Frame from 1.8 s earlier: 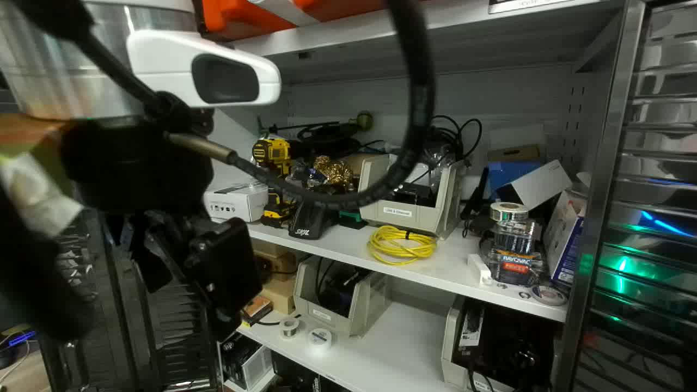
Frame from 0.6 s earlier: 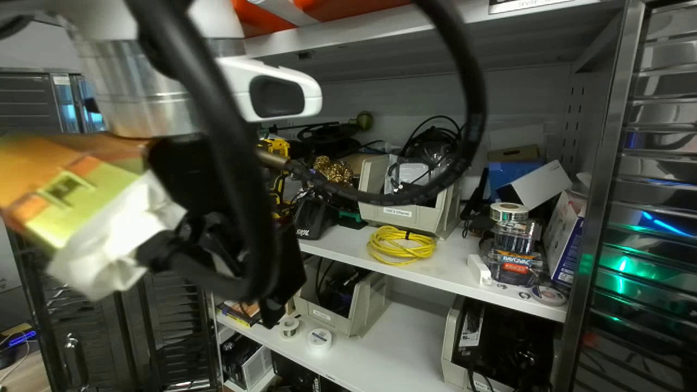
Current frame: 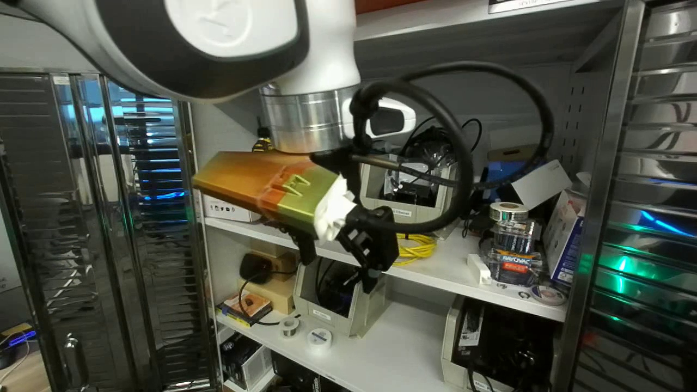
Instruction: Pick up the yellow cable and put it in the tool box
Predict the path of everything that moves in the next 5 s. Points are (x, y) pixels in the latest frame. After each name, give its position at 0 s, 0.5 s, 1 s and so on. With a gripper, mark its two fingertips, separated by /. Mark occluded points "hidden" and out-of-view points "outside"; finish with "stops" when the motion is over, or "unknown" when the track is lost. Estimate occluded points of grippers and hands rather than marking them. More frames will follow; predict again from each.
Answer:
coiled yellow cable: (401, 245) (401, 245) (401, 245) (401, 245) (401, 245) (399, 245) (397, 246) (393, 246) (386, 242) (377, 232) (375, 209)
gripper: (370, 288)/(313, 264) (407, 276)/(361, 254) (435, 267)/(396, 246) (437, 253)/(404, 232) (435, 263)/(406, 241) (426, 263)/(413, 253) (423, 262)/(419, 260) (423, 250)/(419, 248) (411, 242)/(406, 240) (405, 228)/(400, 226) (398, 202)/(393, 200)

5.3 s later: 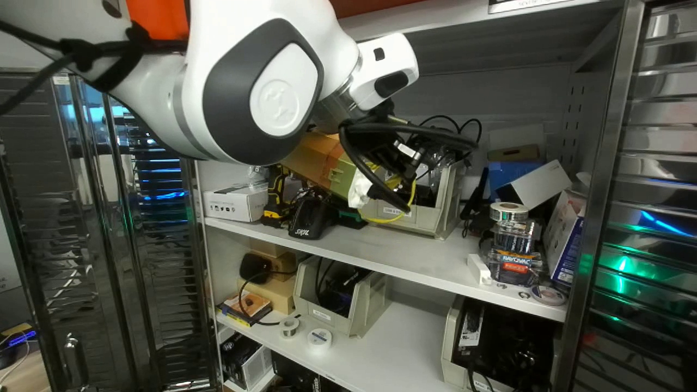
coiled yellow cable: (384, 185) (406, 182) (409, 171) (412, 168) (413, 168) (410, 173) (406, 179) stops
gripper: (410, 180)/(405, 178) (429, 184)/(425, 182) (428, 171)/(425, 169) (430, 157)/(427, 155) (436, 168)/(427, 162) (440, 168)/(415, 154) (430, 173)/(399, 160) (409, 195)/(376, 182) (373, 209)/(337, 197) (357, 212)/(310, 198) (309, 205)/(252, 184)

